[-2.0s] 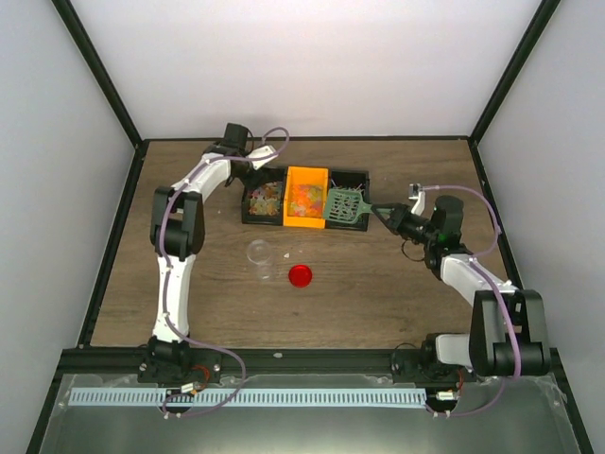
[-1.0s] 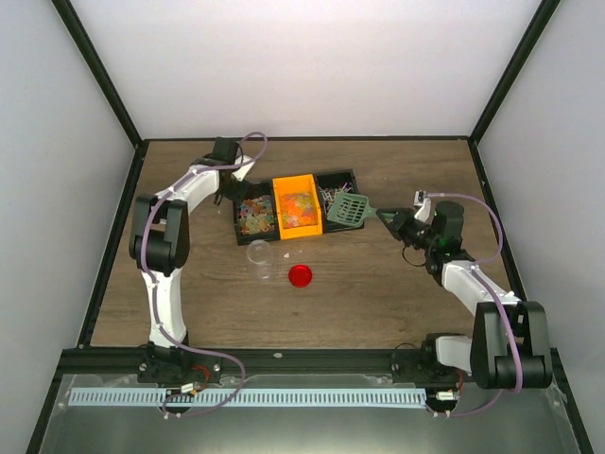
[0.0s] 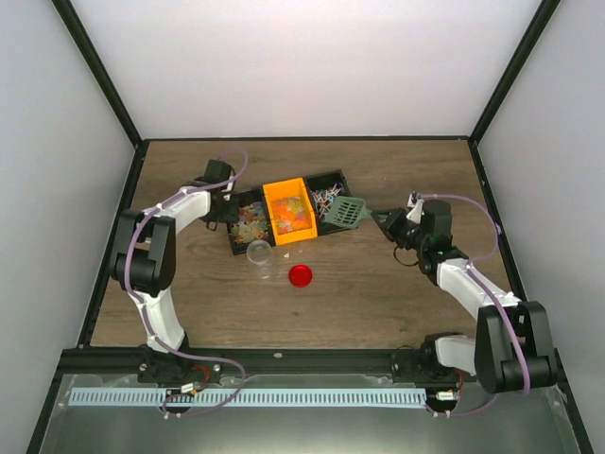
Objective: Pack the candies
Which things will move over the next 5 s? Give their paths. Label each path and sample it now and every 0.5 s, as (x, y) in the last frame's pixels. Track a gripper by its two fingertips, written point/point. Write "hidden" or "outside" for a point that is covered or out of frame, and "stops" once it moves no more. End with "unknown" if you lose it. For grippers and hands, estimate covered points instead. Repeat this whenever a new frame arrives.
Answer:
green slotted scoop: (352, 213) (356, 202) (356, 204) (354, 208) (353, 212) (353, 214) (355, 213) (367, 205) (380, 197) (390, 191) (390, 195)
clear plastic jar: (261, 259) (261, 259) (261, 259) (261, 259) (261, 259) (262, 259) (269, 260) (293, 262) (318, 264) (338, 267) (329, 276)
robot's left gripper: (217, 214)/(234, 215) (213, 195)/(235, 194) (234, 210)/(253, 212) (242, 236)/(260, 240) (244, 241)/(259, 244) (248, 244)/(258, 247) (253, 248)/(257, 250) (257, 244)/(258, 244) (287, 232)/(288, 233) (330, 248)/(330, 248) (324, 258)/(324, 258)
robot's right gripper: (373, 213)/(374, 214) (378, 205)/(380, 206) (377, 207)/(378, 208) (376, 209)/(377, 210) (375, 214)/(377, 215) (375, 215)/(376, 217) (374, 217)/(376, 218) (375, 217)/(376, 219) (395, 204)/(396, 205) (413, 197)/(415, 198) (410, 200)/(412, 201)

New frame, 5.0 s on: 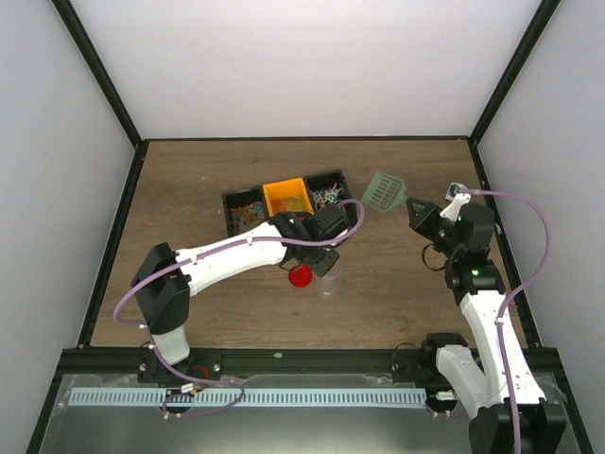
black and orange three-bin candy tray: (290, 212) (290, 212) (290, 212) (290, 212) (290, 212) (290, 212) (290, 212) (289, 211) (291, 195) (291, 192) (291, 200)
green slotted scoop: (389, 195) (386, 196) (384, 197) (381, 200) (378, 204) (376, 209) (374, 212) (374, 213) (374, 213) (370, 208) (363, 188)
robot's left gripper: (323, 258)/(324, 259) (317, 257)/(325, 264) (314, 246)/(326, 257) (262, 197)/(287, 209) (249, 196)/(262, 201) (242, 190)/(260, 202) (243, 183)/(257, 199) (241, 187)/(246, 193) (242, 187)/(244, 189) (243, 191)/(245, 193) (243, 204)/(246, 206)
robot's right gripper: (410, 200)/(412, 201) (407, 200)/(408, 201) (405, 202)/(407, 203) (402, 204)/(403, 205) (398, 209)/(400, 210) (396, 210)/(397, 211) (394, 212)/(395, 213) (393, 213)/(395, 214) (393, 213)/(395, 214) (389, 210)/(391, 211) (381, 181)/(382, 182)

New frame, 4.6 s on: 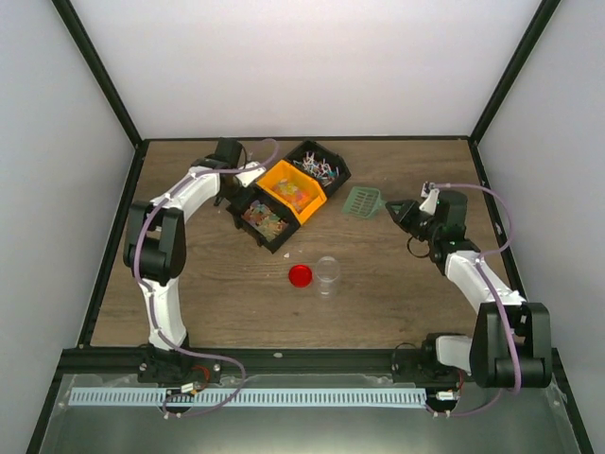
black and orange three-bin candy tray: (292, 194) (291, 202) (290, 206) (290, 206) (290, 206) (290, 206) (290, 206) (290, 206) (291, 206) (293, 207) (296, 207)
green slotted scoop: (369, 203) (360, 183) (355, 171) (354, 172) (353, 175) (353, 177) (352, 178) (351, 178) (349, 176) (343, 171) (339, 169)
robot's left gripper: (244, 195)/(246, 197) (243, 207)/(246, 209) (230, 215)/(246, 229) (247, 178)/(264, 192) (247, 172)/(274, 189) (253, 141)/(282, 151) (258, 162)/(277, 173) (259, 183)/(271, 190) (265, 190)/(267, 192) (268, 191)/(271, 193) (271, 193)/(273, 194)
robot's right gripper: (388, 204)/(390, 205) (374, 174)/(375, 176) (373, 171)/(374, 172) (372, 170)/(373, 172) (371, 176)/(372, 178) (370, 177)/(372, 179) (370, 177)/(371, 179) (369, 178)/(370, 180) (367, 171)/(369, 173) (352, 162)/(354, 164) (354, 159)/(356, 160)

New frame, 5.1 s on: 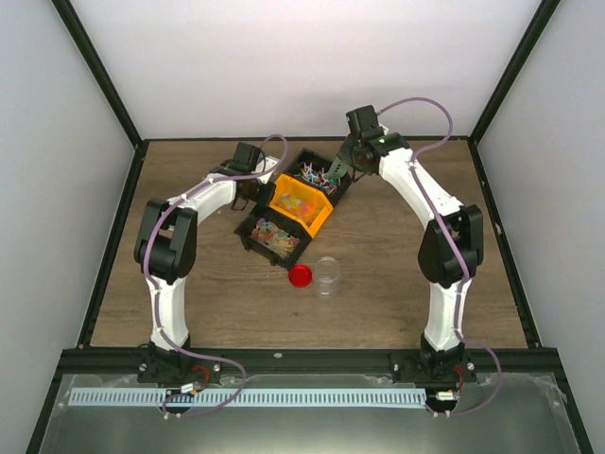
green slotted scoop: (338, 166) (337, 168) (337, 177) (336, 180) (330, 177) (327, 176) (325, 176) (325, 178) (329, 182) (334, 185) (338, 185)
robot's right gripper: (352, 155)/(355, 157) (352, 159)/(354, 161) (351, 175)/(353, 176) (345, 170)/(347, 172) (337, 174)/(339, 176) (340, 176)/(342, 178) (332, 177)/(334, 179) (335, 185)/(336, 187) (339, 189)/(340, 191) (344, 192)/(345, 193) (349, 192)/(349, 194)

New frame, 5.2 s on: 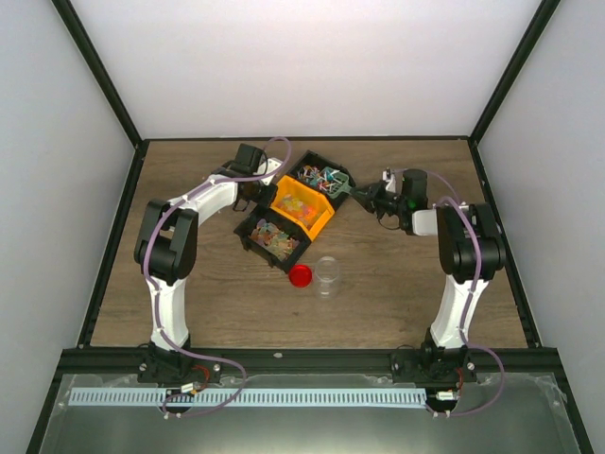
green slotted scoop: (339, 184) (338, 179) (338, 188) (344, 193) (350, 197) (354, 209) (354, 235) (356, 244) (359, 247) stops
robot's right gripper: (350, 191)/(351, 193) (352, 187)/(353, 189) (358, 194)/(358, 196) (364, 194)/(365, 195) (371, 188)/(371, 189) (378, 218)/(378, 219) (376, 249)/(377, 250) (381, 251)/(382, 252) (382, 255)/(383, 255) stops

